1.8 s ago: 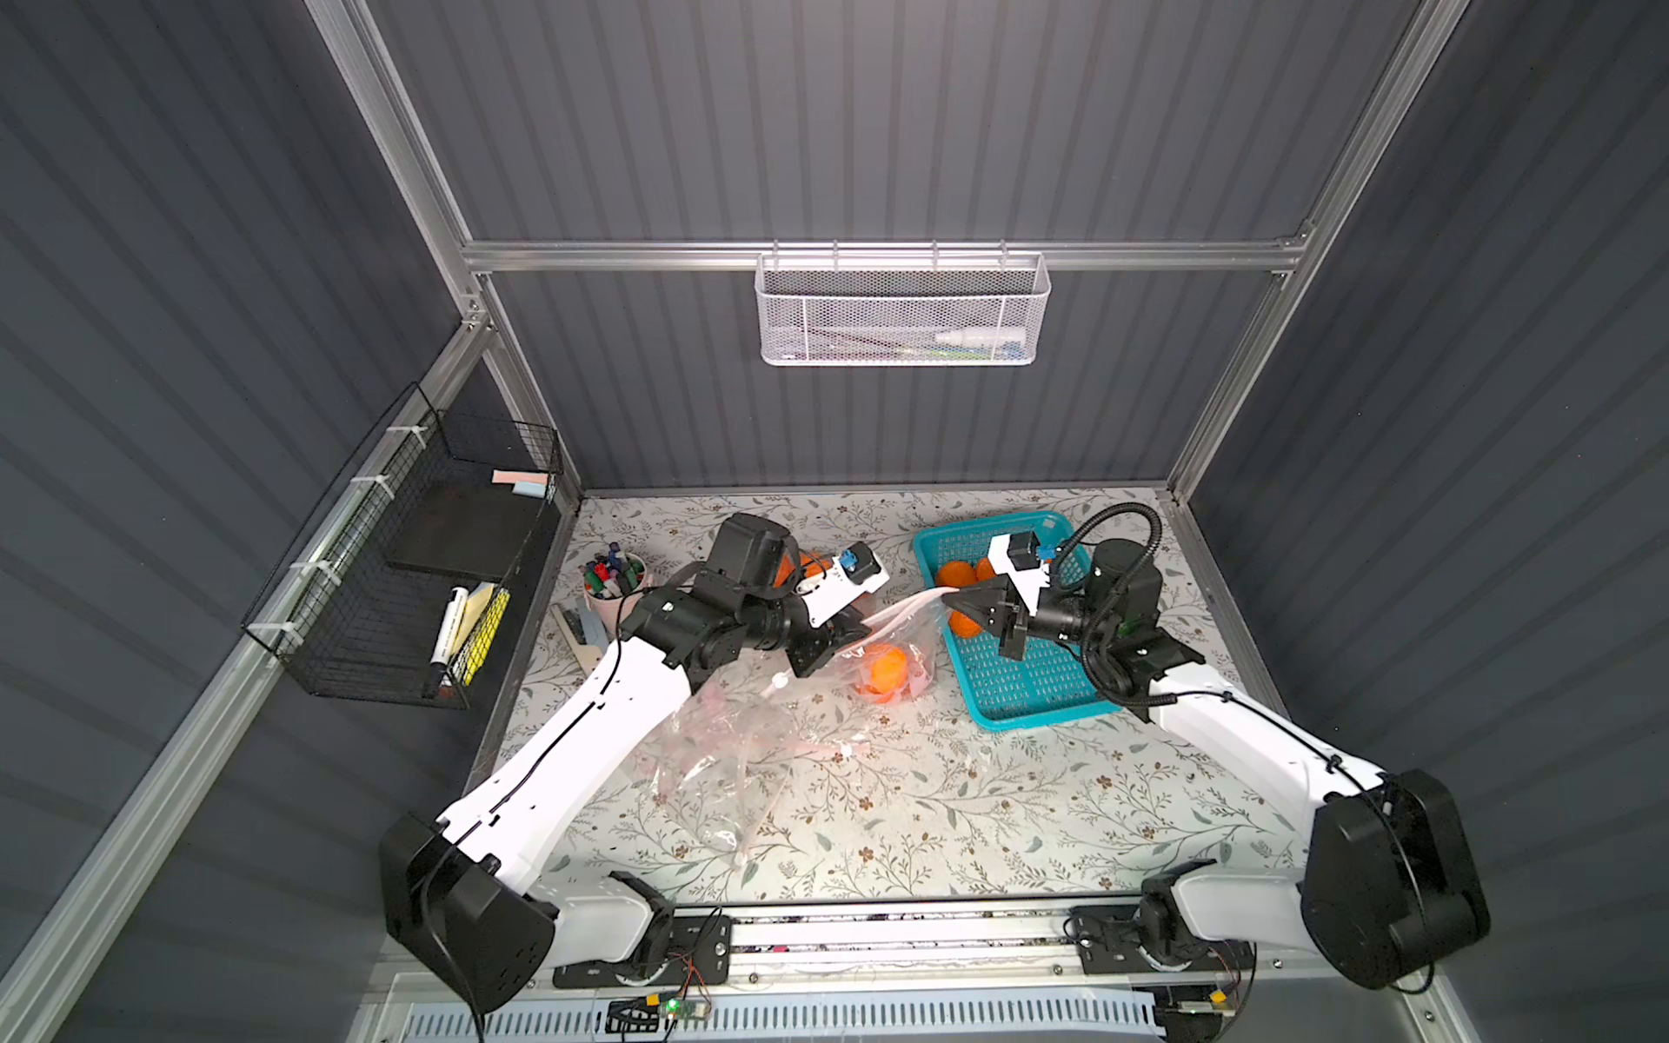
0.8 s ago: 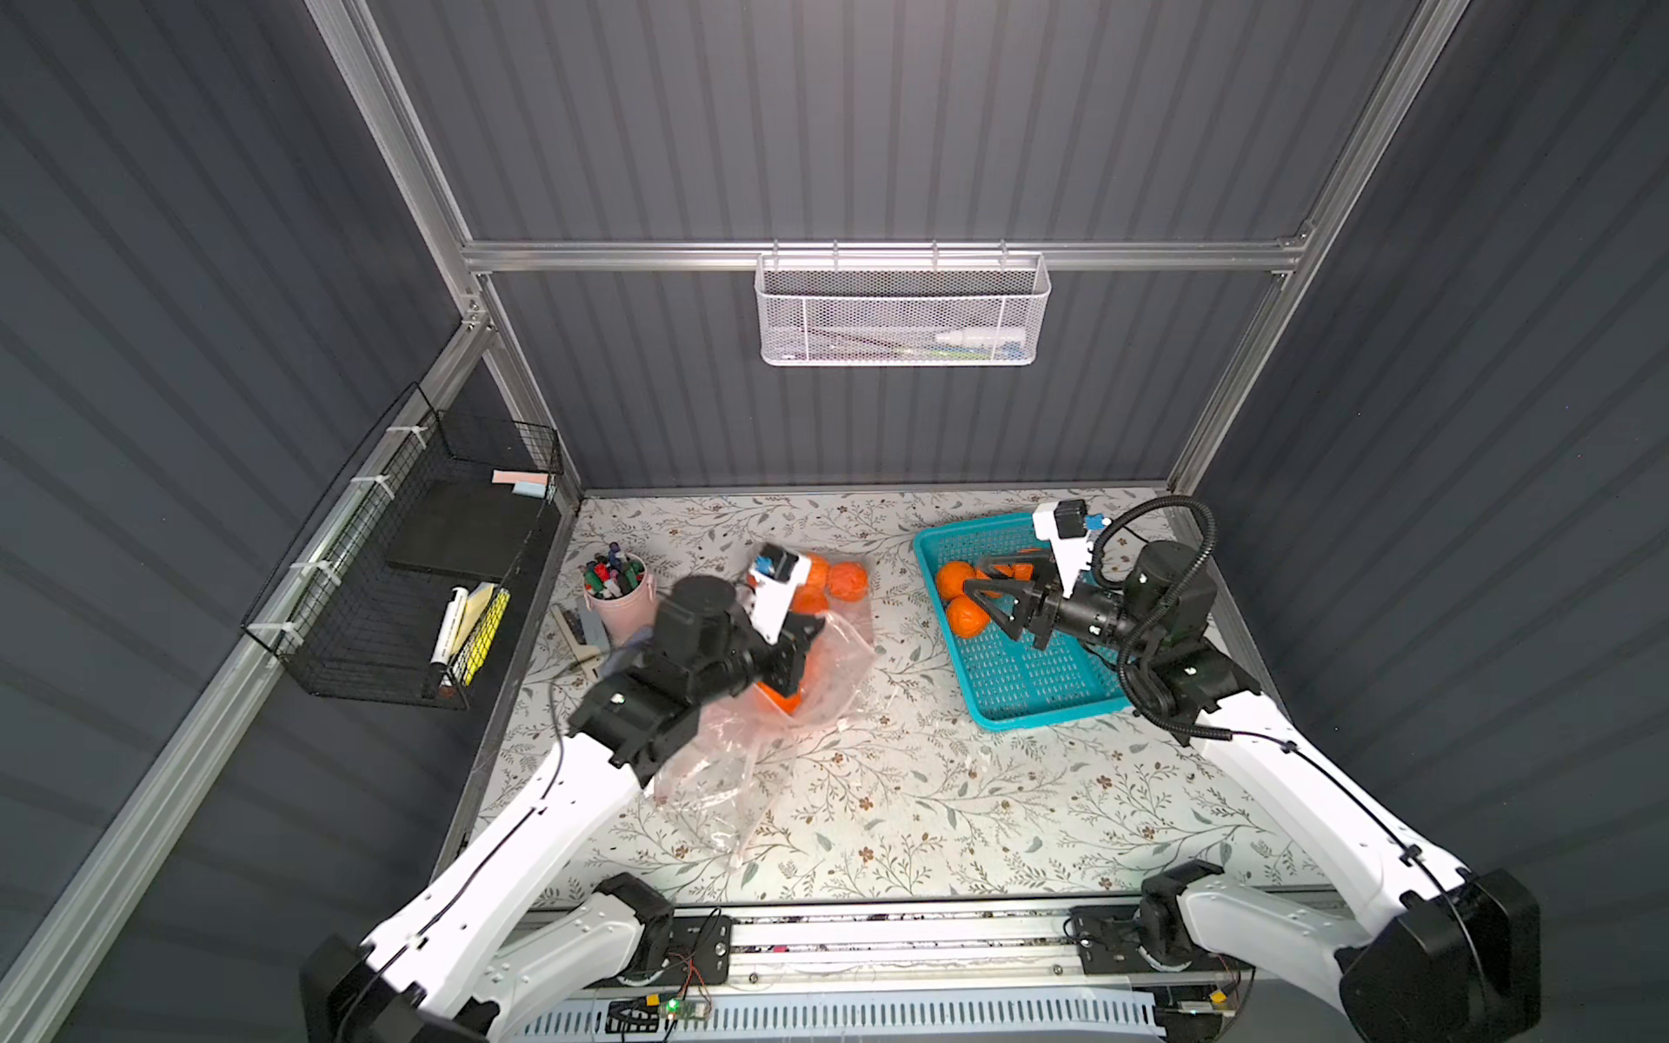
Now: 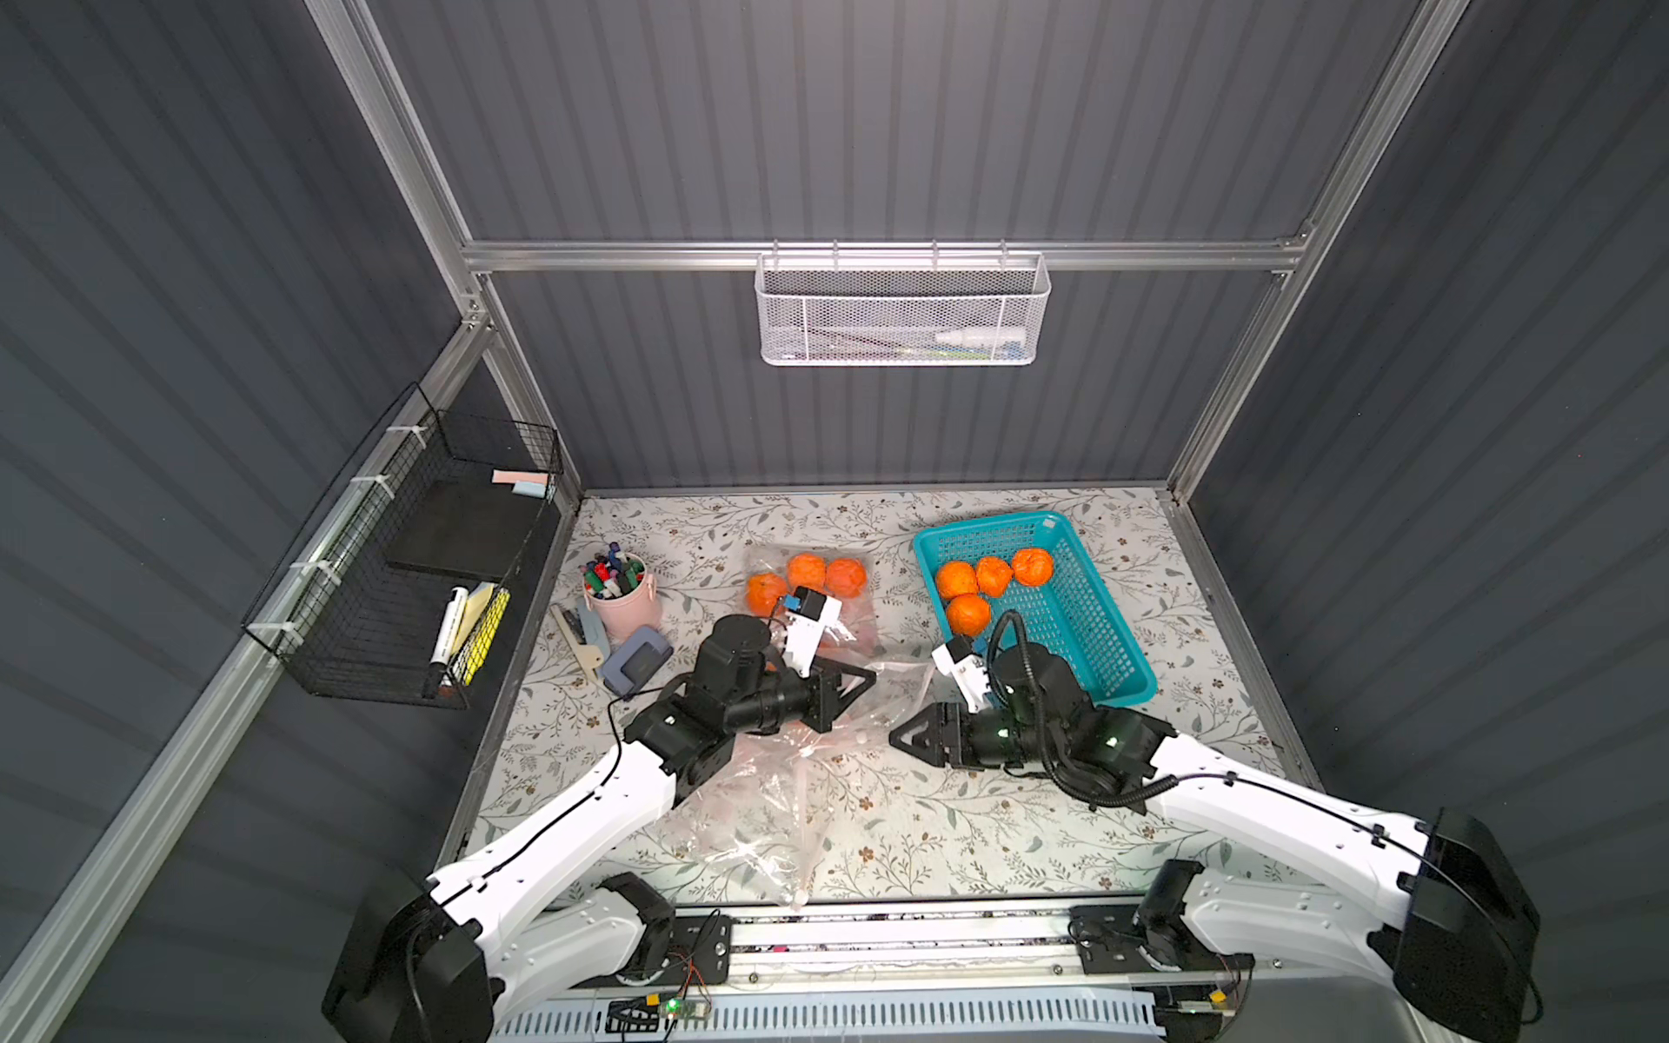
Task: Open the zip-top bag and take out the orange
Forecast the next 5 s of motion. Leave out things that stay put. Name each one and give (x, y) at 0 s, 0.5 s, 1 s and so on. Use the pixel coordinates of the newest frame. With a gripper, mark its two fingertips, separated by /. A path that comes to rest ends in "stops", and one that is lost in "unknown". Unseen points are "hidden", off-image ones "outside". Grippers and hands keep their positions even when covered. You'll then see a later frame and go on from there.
orange: hidden hidden (821, 668) (826, 668) (829, 652) (811, 610) (845, 704) (839, 703) stops
orange: hidden hidden (829, 717) (831, 717) (830, 709) (819, 665) (834, 754) (829, 749) stops
orange: hidden hidden (743, 717) (750, 724) (751, 701) (743, 670) (798, 727) (791, 727) stops
orange: hidden hidden (782, 694) (791, 698) (795, 681) (790, 644) (801, 683) stops
left gripper: (876, 675)/(874, 683) (894, 683)/(889, 694) (798, 621)/(795, 657) (794, 668)/(789, 698) (795, 645)/(789, 681) (790, 600)/(780, 639) (788, 613)/(777, 665) (775, 620)/(767, 663) (765, 633)/(760, 668) (771, 668)/(764, 697) (775, 688)/(767, 713)
right gripper: (889, 733)/(892, 743) (879, 725)/(881, 735) (934, 759)/(947, 780) (934, 761)/(944, 782) (926, 752)/(938, 772) (921, 741)/(934, 761) (884, 741)/(892, 754) (878, 733)/(886, 745) (874, 727)/(882, 737) (877, 722)/(883, 733) (872, 713)/(877, 725)

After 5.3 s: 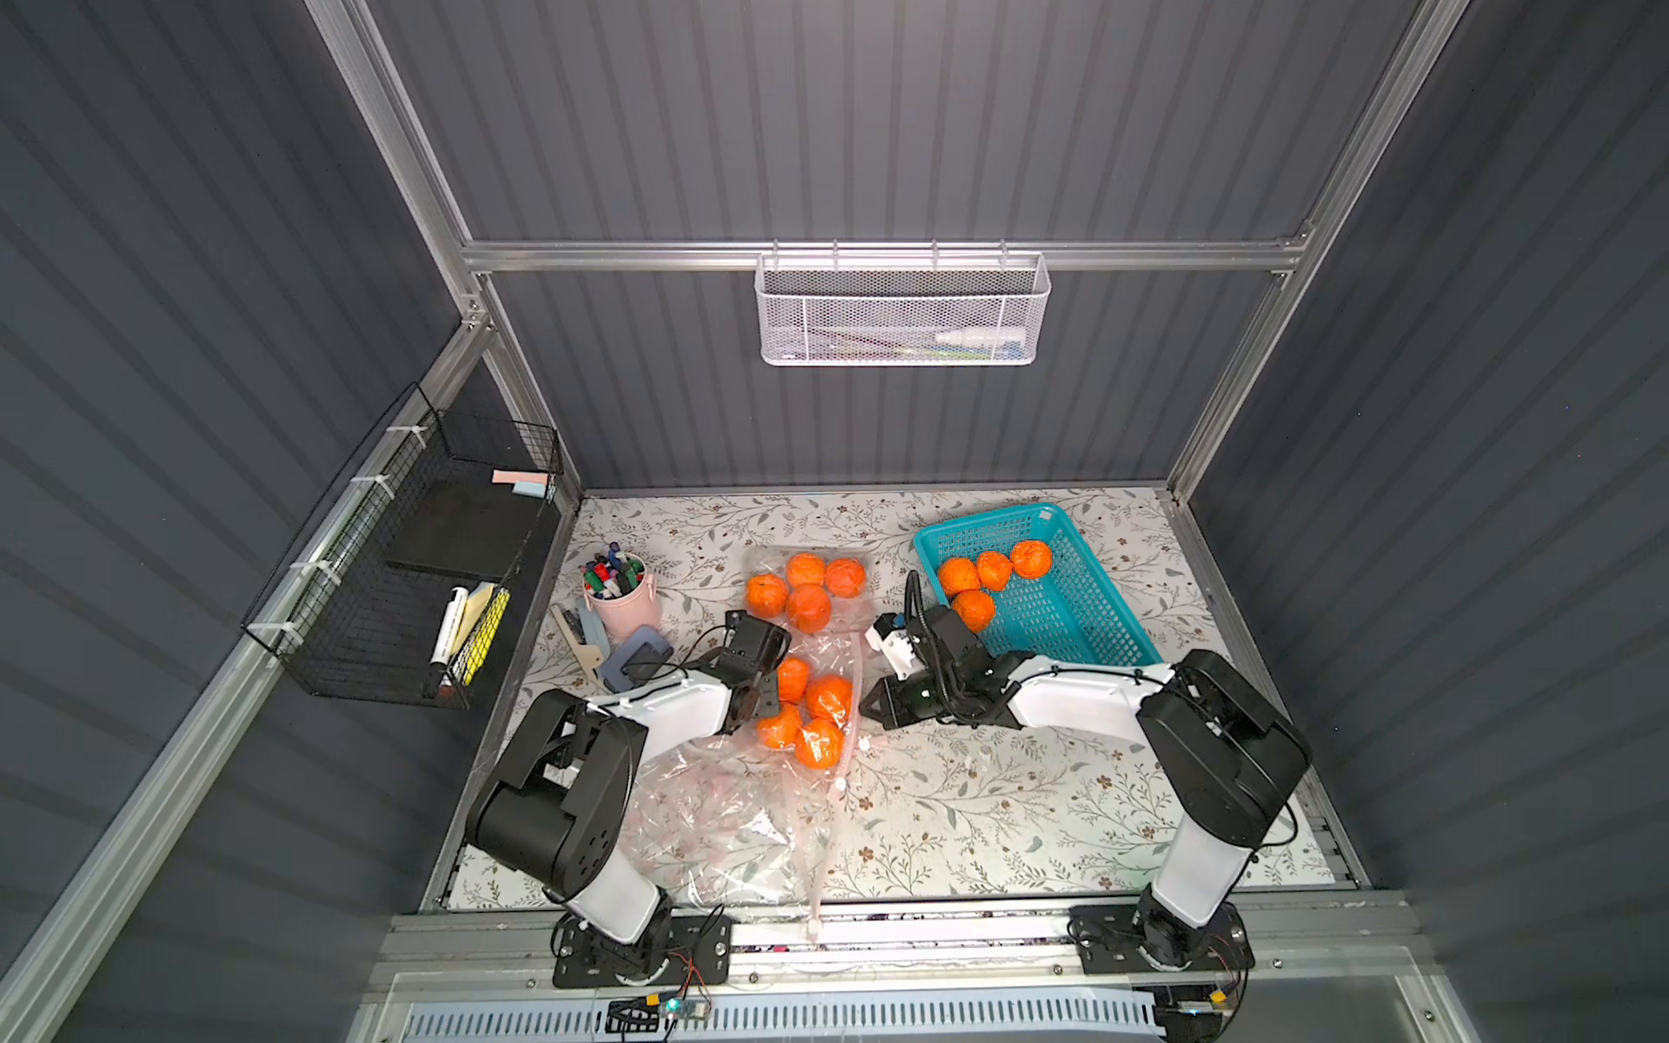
orange: (827, 696) (827, 696) (827, 696) (827, 696) (827, 694) (832, 699) (897, 673) (998, 632) (1025, 607) (1013, 597) (1012, 597)
right gripper: (861, 704)/(866, 717) (845, 708)/(854, 720) (854, 700)/(863, 712) (859, 698)/(870, 713) (830, 689)/(848, 716) (824, 688)/(844, 720) (894, 661)/(911, 692) (992, 616)/(1006, 644) (1019, 584)/(1034, 612) (1015, 567)/(1035, 593) (967, 615)/(989, 637)

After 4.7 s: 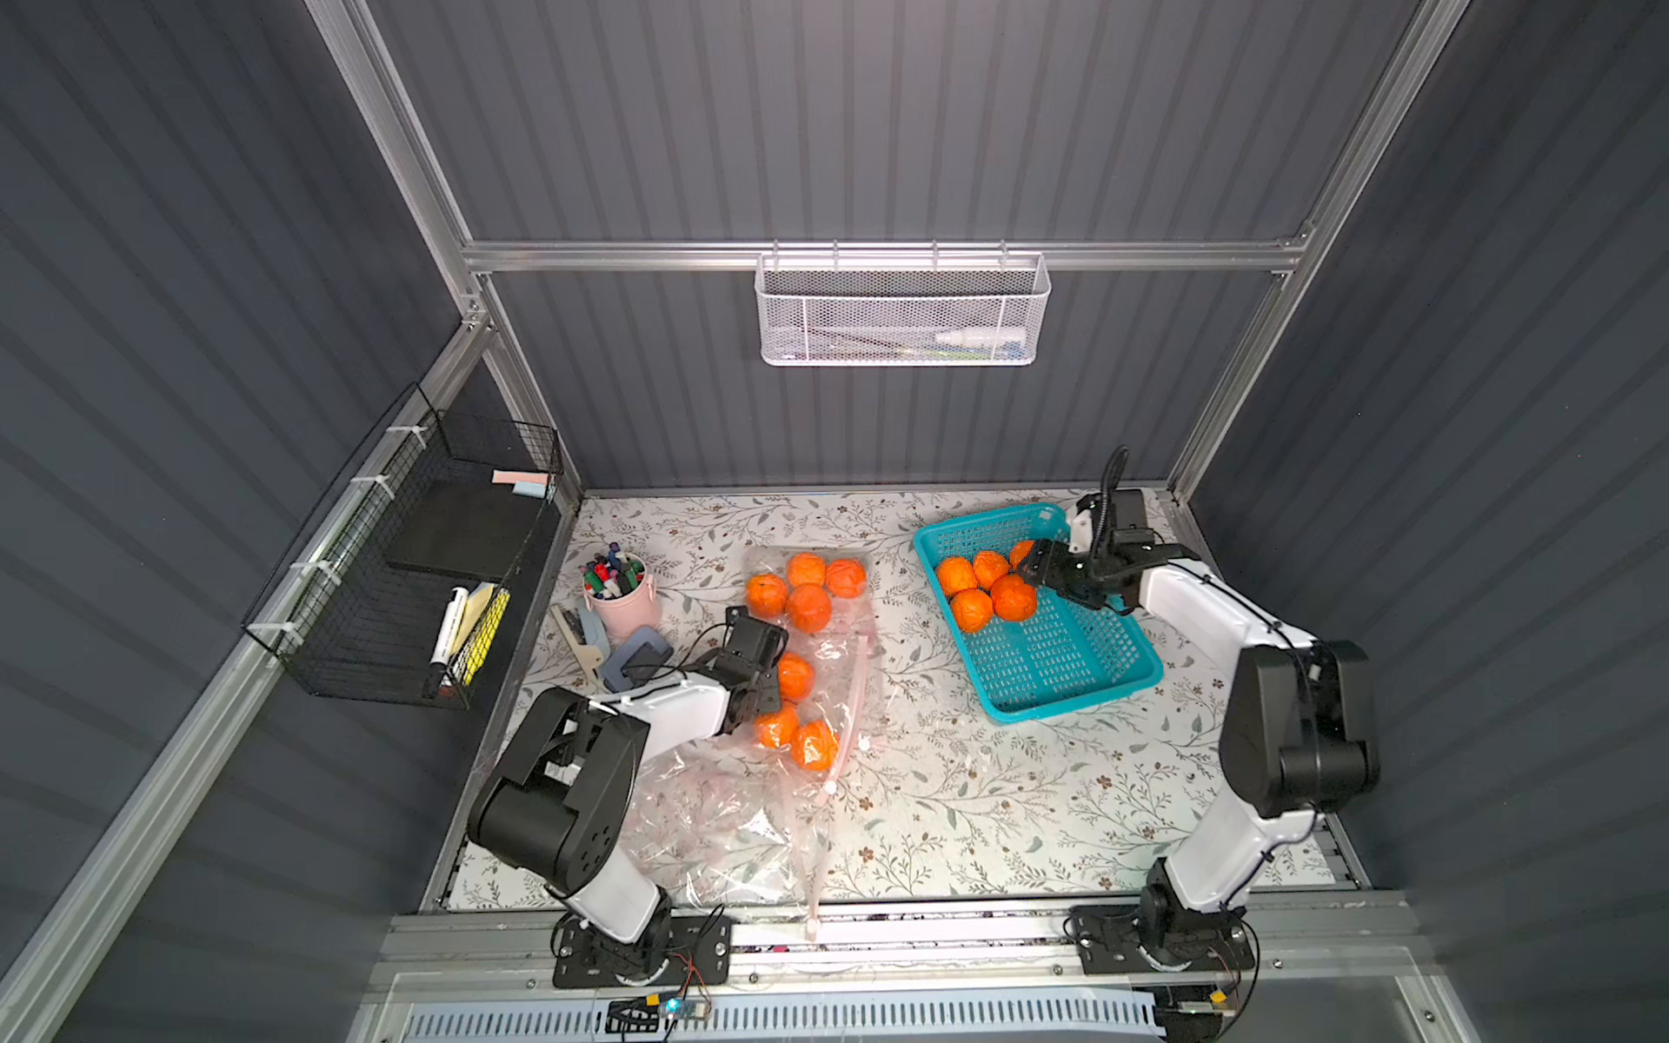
orange: (811, 746) (811, 746) (811, 747) (811, 752) (811, 754) (838, 710) (947, 618) hidden (1053, 592) stops
right gripper: (1020, 563)/(1040, 587) (933, 649)/(955, 671) (858, 717)/(880, 739) (830, 719)/(850, 744) (813, 731)/(832, 757) (830, 700)/(853, 726) (931, 613)/(955, 644) (1004, 585)/(1025, 611) (1034, 574)/(1058, 599) (1043, 567)/(1068, 593) (1046, 587)/(1064, 615)

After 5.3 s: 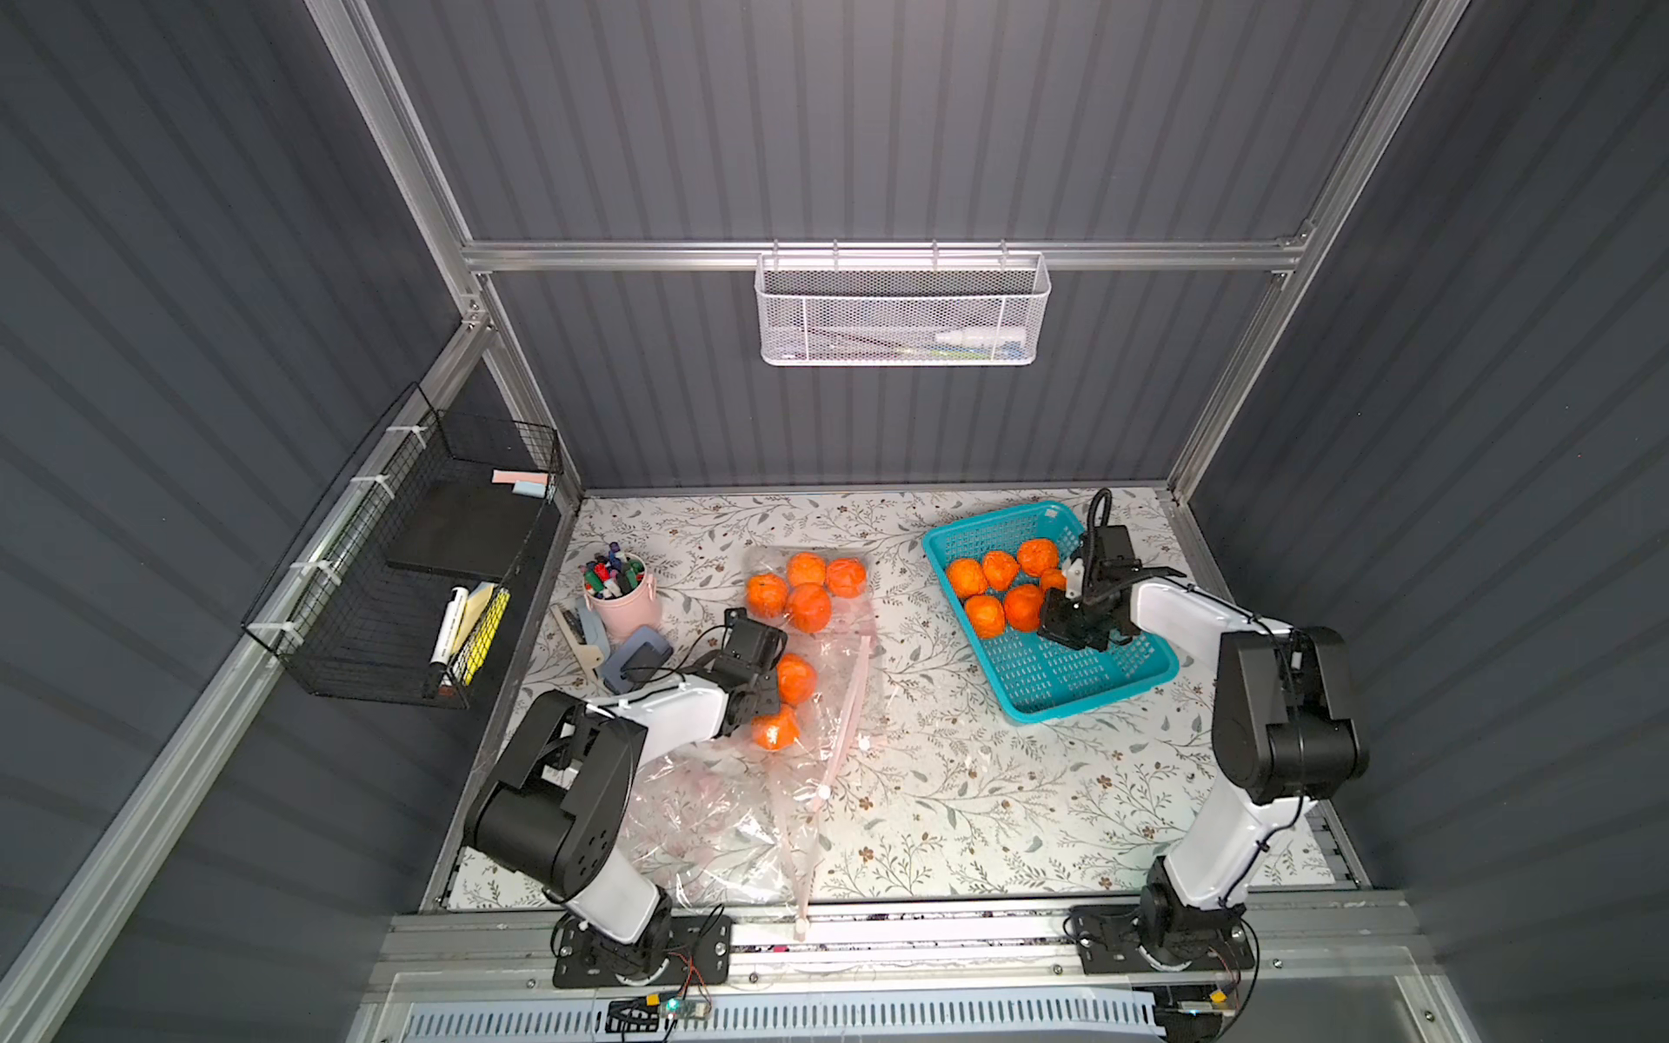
orange: (775, 730) (775, 730) (775, 730) (774, 730) (773, 731) (777, 735) (818, 710) (934, 650) (1017, 648) (1008, 665) (1006, 666)
right gripper: (1043, 610)/(1056, 641) (1005, 626)/(1022, 648) (892, 693)/(909, 711) (843, 711)/(865, 732) (810, 710)/(830, 740) (794, 724)/(818, 748) (823, 705)/(845, 729) (934, 644)/(948, 674) (1009, 639)/(1022, 667) (992, 653)/(1010, 676) (995, 626)/(1012, 655)

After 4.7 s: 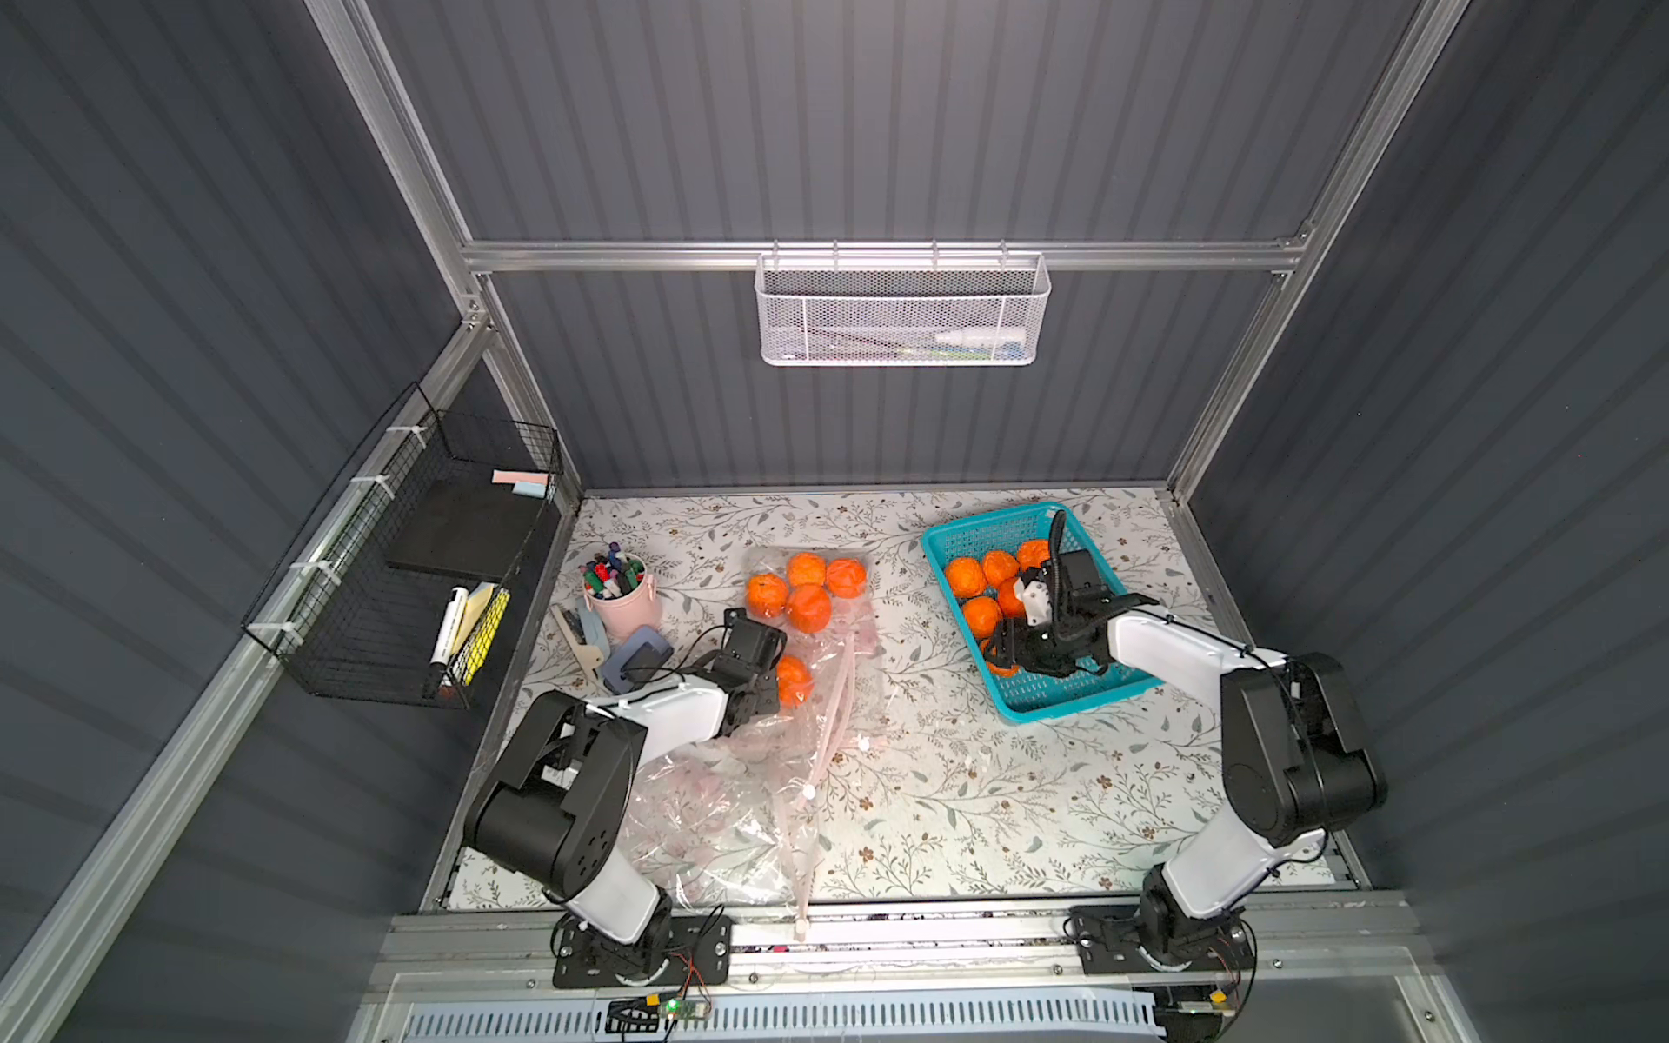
orange: (790, 681) (790, 681) (790, 681) (790, 681) (786, 674) (786, 673) (813, 673) (863, 692) (992, 606) (1018, 643) (1037, 676)
right gripper: (986, 647)/(1004, 670) (1001, 613)/(1017, 644) (877, 704)/(902, 727) (826, 697)/(843, 724) (806, 681)/(822, 715) (799, 678)/(820, 710) (822, 674)/(837, 702) (876, 682)/(871, 713) (991, 610)/(1005, 646) (1009, 634)/(1023, 667) (1021, 656)/(1034, 684)

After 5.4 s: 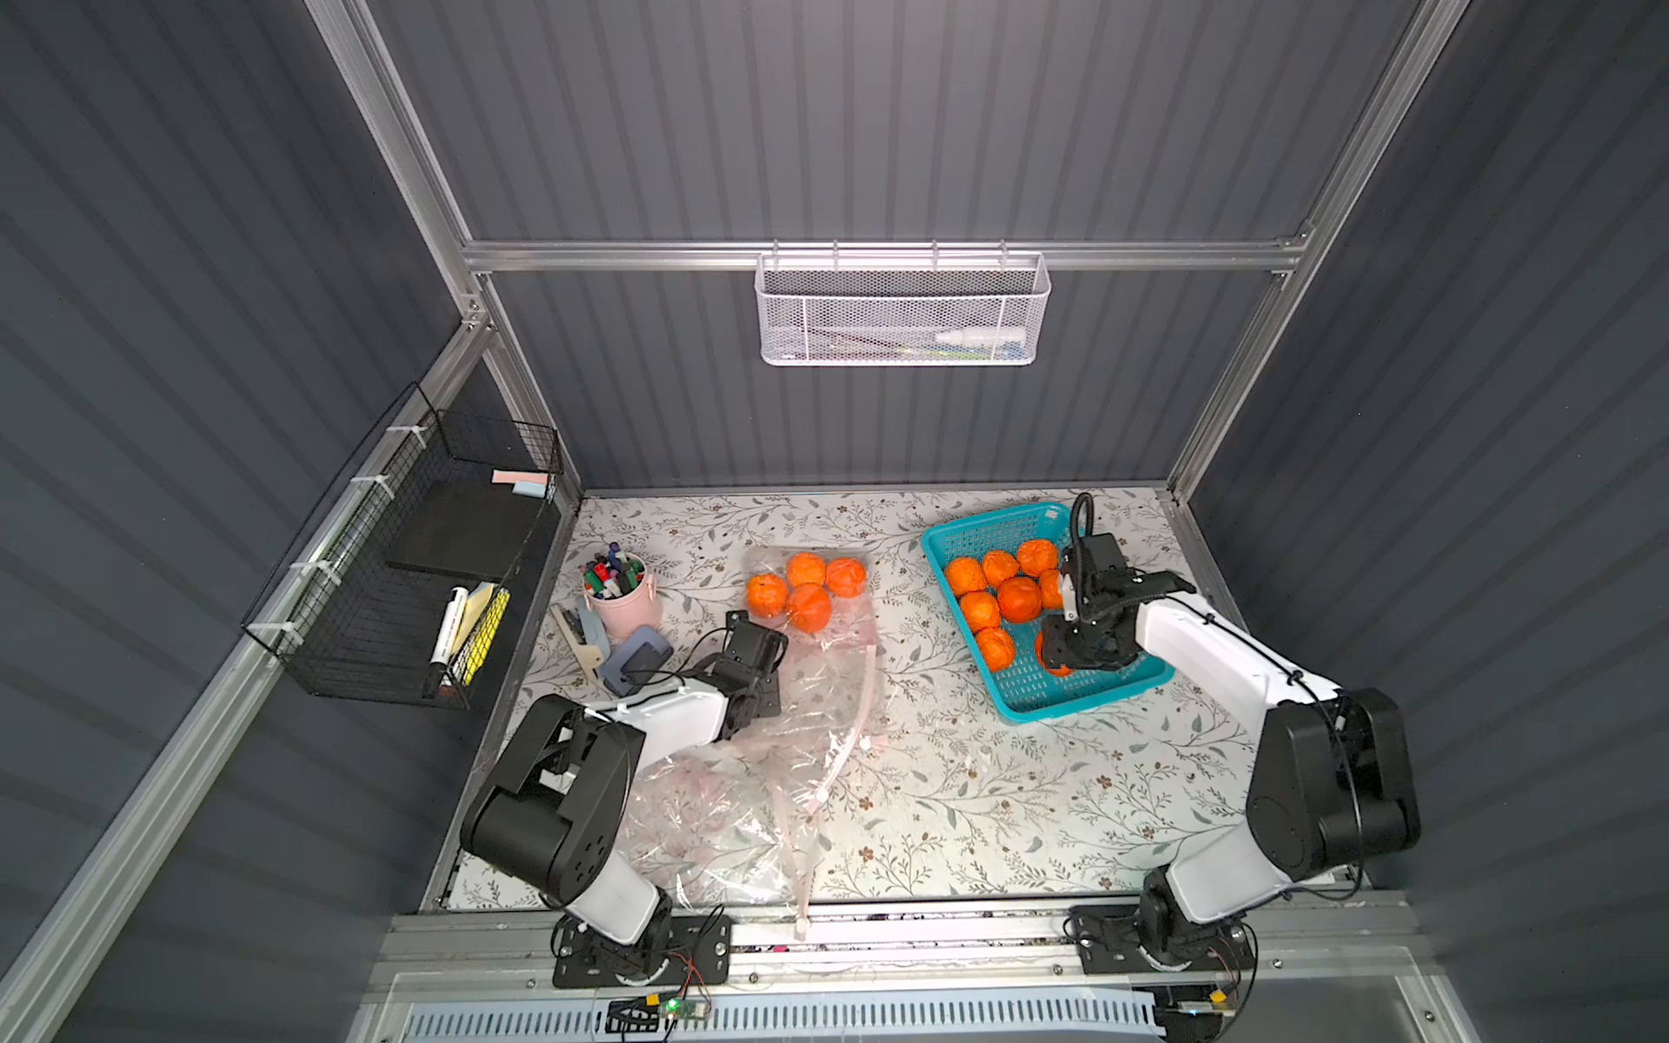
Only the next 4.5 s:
clear zip-top bag: (803, 712) (803, 712) (801, 712) (796, 712) (787, 711) (757, 698) (704, 668) stops
left gripper: (780, 694)/(772, 714) (780, 694)/(772, 714) (778, 692)/(770, 712) (775, 675)/(768, 701) (824, 697)/(814, 727) (881, 756)/(868, 781) (818, 727)/(813, 753) (814, 707)/(806, 730) stops
right gripper: (1038, 639)/(1048, 668) (1026, 626)/(1034, 654) (1031, 607)/(1034, 637) (1042, 589)/(1044, 623) (1029, 592)/(1036, 626) (994, 618)/(1004, 646) (916, 680)/(927, 693) (884, 738)/(900, 751) (865, 733)/(880, 743) (863, 733)/(876, 743)

